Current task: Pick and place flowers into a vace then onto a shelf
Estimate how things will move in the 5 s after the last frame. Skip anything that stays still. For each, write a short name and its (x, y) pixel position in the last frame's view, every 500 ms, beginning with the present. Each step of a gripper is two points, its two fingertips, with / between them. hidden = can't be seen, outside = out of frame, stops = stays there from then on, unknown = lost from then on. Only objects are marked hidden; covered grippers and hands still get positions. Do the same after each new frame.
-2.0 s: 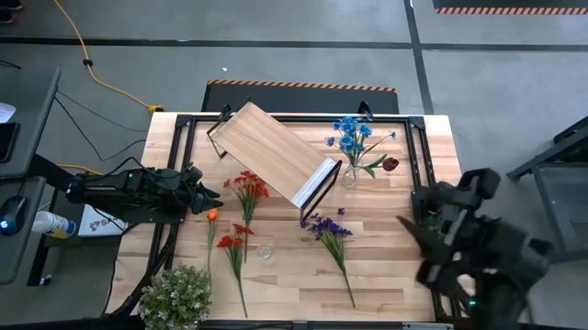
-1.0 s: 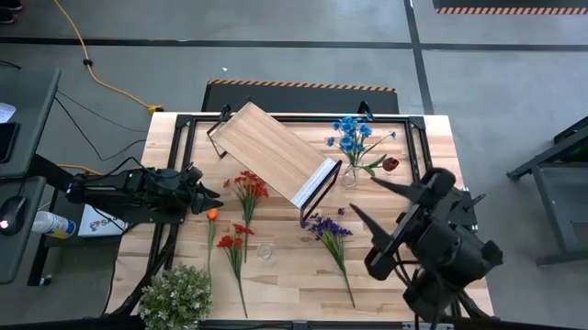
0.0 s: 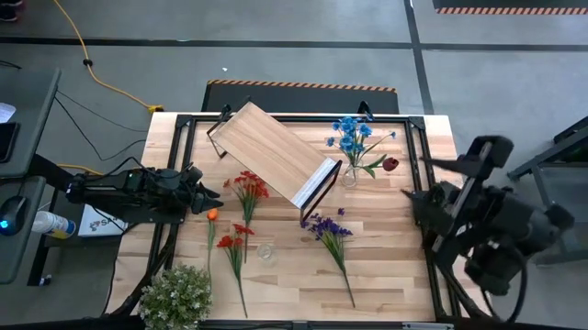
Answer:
robot's left gripper: (219, 196)/(223, 204) (219, 196)/(223, 204) (219, 196)/(223, 204) (219, 196)/(223, 204) (219, 196)/(223, 204) (219, 194)/(224, 201) (219, 192)/(224, 199) (218, 185)/(225, 193) (218, 185)/(225, 192) (217, 182)/(225, 189) (217, 181)/(225, 188)
robot's right gripper: (422, 167)/(436, 138) (444, 147)/(456, 118) (464, 147)/(471, 117) (450, 171)/(456, 143) (444, 179)/(450, 151) (461, 171)/(466, 140) (480, 136)/(488, 103) (496, 129)/(501, 95) (526, 102)/(519, 70) (539, 100)/(514, 74) (506, 94)/(475, 76)

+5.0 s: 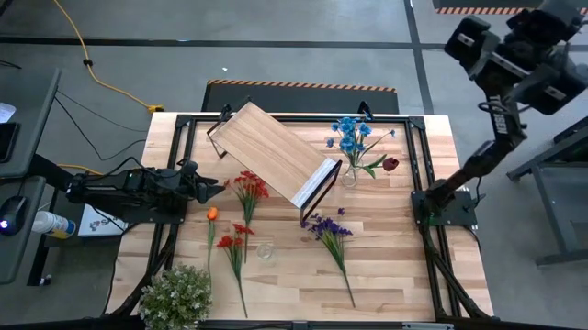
robot's right gripper: (506, 94)/(475, 76) (510, 115)/(475, 100) (547, 149)/(509, 140) (498, 182)/(460, 182) (488, 203)/(451, 203) (469, 226)/(436, 215) (443, 251)/(416, 236) (431, 257)/(410, 239) (427, 272)/(411, 252) (417, 282)/(407, 263) (403, 284)/(398, 265)

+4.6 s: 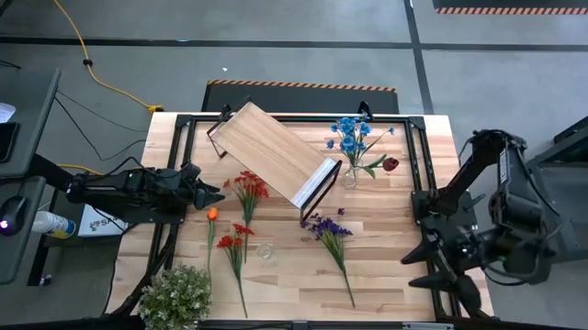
robot's right gripper: (414, 283)/(404, 263) (400, 284)/(395, 265) (378, 275)/(379, 259) (367, 266)/(369, 251) (360, 257)/(363, 243) (346, 264)/(350, 248) (353, 278)/(358, 264) (352, 276)/(361, 265) (350, 277)/(359, 268) (341, 269)/(350, 262) (341, 268)/(350, 261)

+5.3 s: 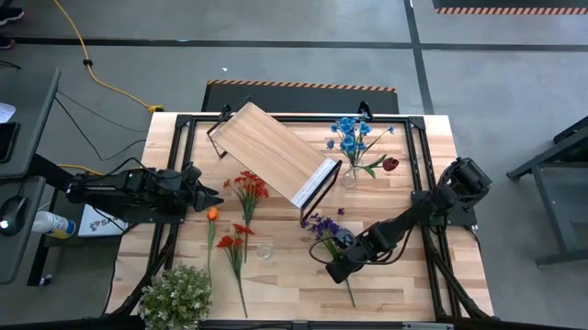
purple flower bunch: (332, 244) (332, 244) (332, 244) (335, 247) (338, 249) (339, 246) (336, 222) (338, 200) (371, 178) (414, 147) (448, 113)
robot's right gripper: (337, 270)/(346, 263) (335, 266)/(345, 259) (340, 265)/(346, 261) (350, 270)/(350, 270) (358, 279)/(359, 279) (353, 271)/(354, 270) (342, 248)/(342, 248) (332, 231)/(332, 231) (351, 210)/(351, 210) (387, 174)/(387, 173) (411, 134)/(411, 133)

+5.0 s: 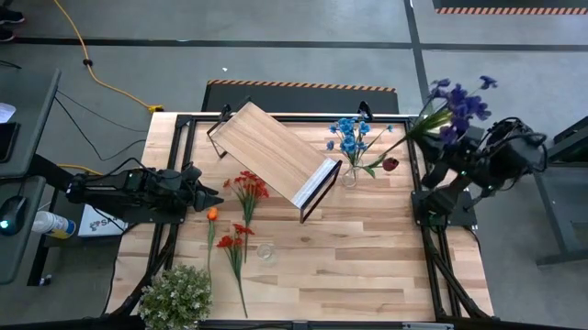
purple flower bunch: (448, 113) (465, 93) (462, 95) (457, 99) (453, 103) (448, 105) (451, 103) (456, 100) (457, 104) (458, 107) (457, 109)
robot's right gripper: (411, 134)/(411, 133) (428, 116)/(428, 115) (428, 118)/(428, 118) (424, 123)/(424, 123) (420, 127)/(420, 127) (419, 127)/(419, 127) (423, 126)/(423, 126) (432, 122)/(432, 122) (434, 124)/(434, 124) (427, 128)/(427, 128) (422, 129)/(422, 129)

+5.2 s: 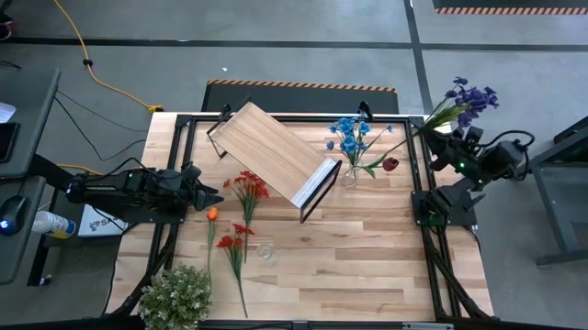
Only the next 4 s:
purple flower bunch: (457, 110) (450, 116) (439, 124) (439, 120) (429, 126) (420, 125) (410, 123) (400, 121) (390, 119)
robot's right gripper: (421, 128)/(421, 128) (415, 135)/(415, 134) (404, 141)/(404, 141) (404, 135)/(404, 135) (400, 140)/(400, 140) (396, 140)/(396, 140) (390, 137)/(391, 137) (373, 139)/(374, 139) (372, 140)/(372, 139)

